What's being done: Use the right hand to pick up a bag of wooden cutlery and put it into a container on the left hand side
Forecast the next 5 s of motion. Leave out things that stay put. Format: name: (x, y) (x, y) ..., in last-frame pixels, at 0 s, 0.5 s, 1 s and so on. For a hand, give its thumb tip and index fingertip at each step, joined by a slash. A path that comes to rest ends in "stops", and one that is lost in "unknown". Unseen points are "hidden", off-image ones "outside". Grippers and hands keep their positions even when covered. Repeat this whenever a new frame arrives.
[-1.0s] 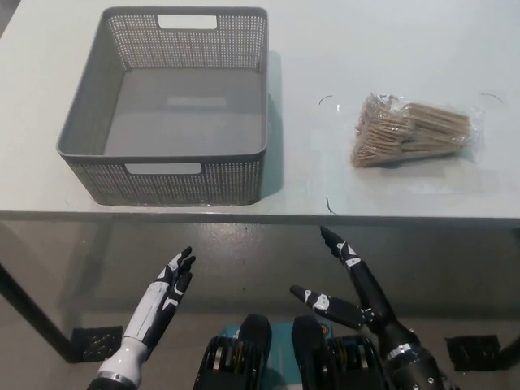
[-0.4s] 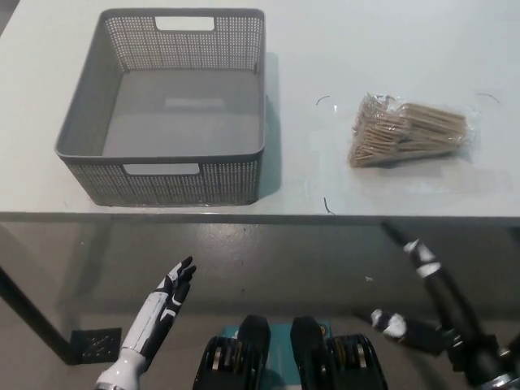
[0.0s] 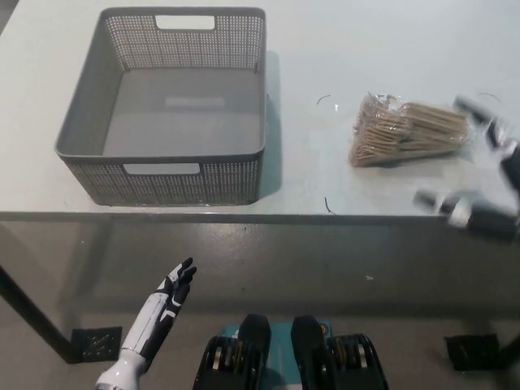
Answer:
clear bag of wooden cutlery: (413, 132) (413, 132) (413, 132) (413, 132) (413, 132) (412, 134) (406, 137) (387, 136) (356, 123) (345, 84) (360, 17)
left robot hand: (188, 284)/(192, 258) (190, 285)/(194, 259) (193, 288)/(197, 261) (196, 284)/(201, 257) (199, 285)/(204, 257) (204, 281)/(211, 253) (211, 278)/(218, 249) (218, 274)/(226, 245) (223, 272)/(230, 242) (226, 273)/(233, 243) (225, 283)/(231, 255)
right robot hand: (415, 197)/(456, 101) (444, 65)/(479, 0) (429, 91)/(433, 32) (424, 110)/(420, 60) (422, 135)/(417, 92) (425, 152)/(423, 109) (418, 159)/(416, 116) (394, 156)/(390, 112) (362, 145)/(359, 98) (360, 86)/(358, 48) (383, 13)/(384, 7)

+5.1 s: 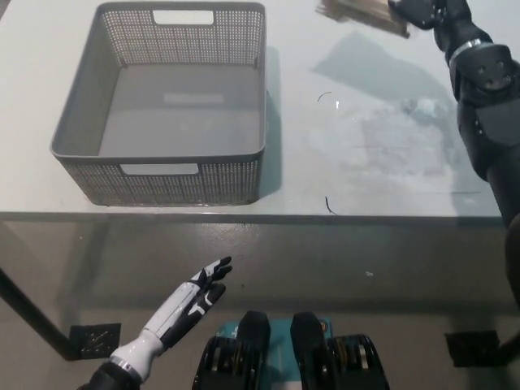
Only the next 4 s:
clear bag of wooden cutlery: (363, 2) (262, 0) (126, 47) (134, 116) (136, 115) (136, 114) (140, 112) (155, 108) (179, 104)
left robot hand: (224, 286)/(230, 258) (225, 301)/(231, 273) (228, 302)/(234, 274) (236, 306)/(241, 277) (239, 309)/(244, 279) (235, 309)/(240, 280) (221, 303)/(225, 277) (210, 296)/(216, 270) (204, 292)/(211, 266)
right robot hand: (388, 0)/(390, 0) outside (149, 3)/(150, 0) (160, 26)/(192, 0) (193, 12)/(247, 0) (291, 87)/(341, 26) (353, 238)/(393, 154) (332, 307)/(366, 243) (320, 306)/(356, 243)

